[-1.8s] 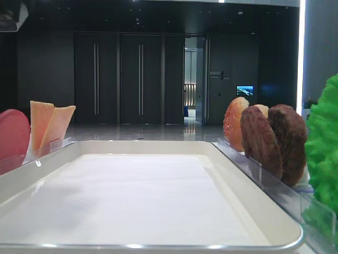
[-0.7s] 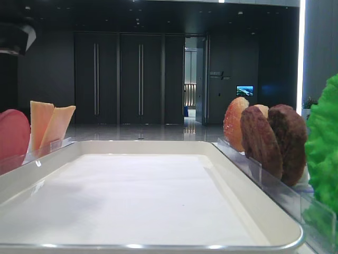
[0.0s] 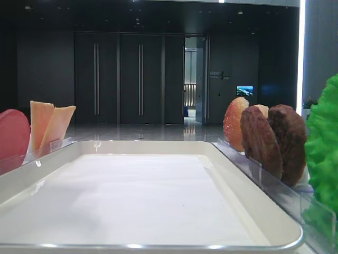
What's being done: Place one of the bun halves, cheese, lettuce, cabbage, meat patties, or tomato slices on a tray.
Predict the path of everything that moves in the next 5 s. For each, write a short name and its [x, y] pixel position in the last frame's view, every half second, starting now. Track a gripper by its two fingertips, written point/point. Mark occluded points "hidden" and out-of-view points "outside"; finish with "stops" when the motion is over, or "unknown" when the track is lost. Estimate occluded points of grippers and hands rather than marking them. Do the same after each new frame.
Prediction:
flat bun half with white cut face: hidden hidden [102, 123] [110, 138] [120, 157] [116, 167] [103, 188] [95, 201] stops
black robot gripper: outside outside [101, 96]/[80, 113] [108, 111]/[88, 127] [116, 130]/[95, 145] [113, 140]/[91, 155] [105, 126]/[62, 156] [98, 27]/[45, 66] outside outside outside

